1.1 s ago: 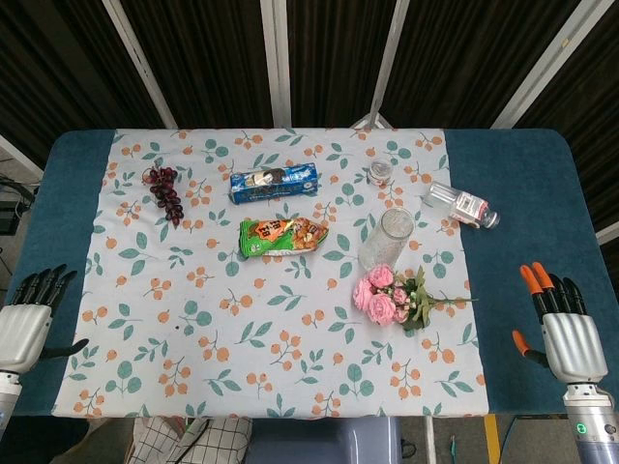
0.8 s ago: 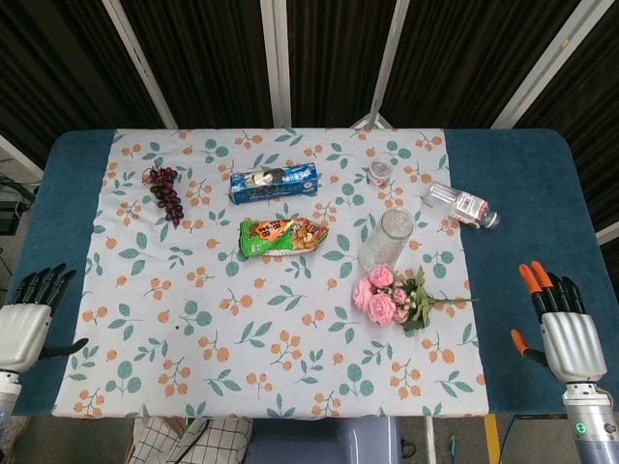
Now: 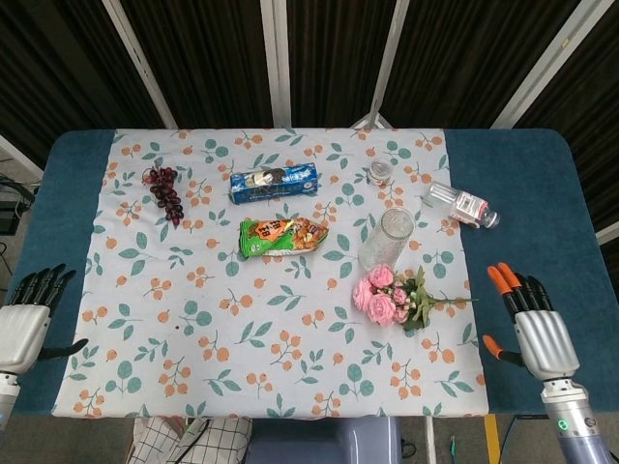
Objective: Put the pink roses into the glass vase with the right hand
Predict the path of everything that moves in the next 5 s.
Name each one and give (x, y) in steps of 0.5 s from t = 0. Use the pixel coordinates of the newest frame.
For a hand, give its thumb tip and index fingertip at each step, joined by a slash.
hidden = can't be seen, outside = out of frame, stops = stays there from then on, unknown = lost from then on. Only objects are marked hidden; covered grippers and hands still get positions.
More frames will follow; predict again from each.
pink rose bouquet: (397, 299) (397, 299) (397, 297) (400, 297) (417, 281) (456, 217) (502, 121) (458, 129) (444, 138) (439, 158) (434, 175)
right robot hand: (485, 336)/(489, 268) (419, 335)/(407, 271) (397, 320)/(389, 260) (398, 315)/(396, 268) (415, 298)/(420, 263) (447, 239)/(459, 206) (478, 151)/(493, 128) (436, 156)/(453, 133) (424, 163)/(440, 141) (420, 181)/(438, 159) (417, 197)/(433, 175)

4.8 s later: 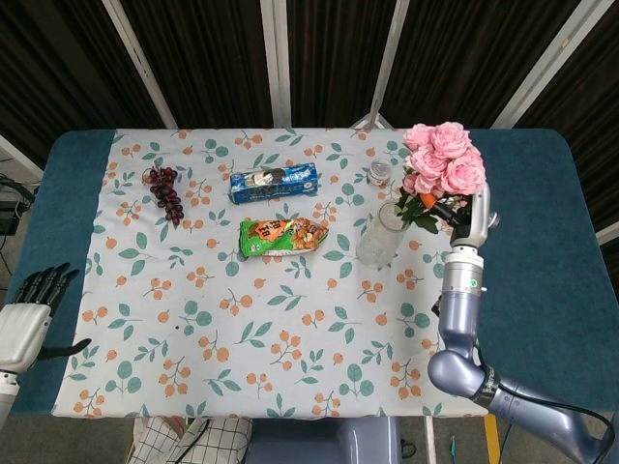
pink rose bouquet: (440, 172) (425, 179) (414, 178) (415, 179) (416, 182) (423, 190) (420, 198) (425, 205) stops
right robot hand: (423, 194)/(440, 173) (408, 200)/(424, 178) (399, 199)/(414, 176) (396, 202)/(416, 176) (395, 205)/(420, 179) (399, 211)/(429, 185) (390, 220)/(427, 190) (400, 230)/(435, 196) (413, 256)/(454, 210) (444, 278)/(478, 223) (508, 312)/(527, 246)

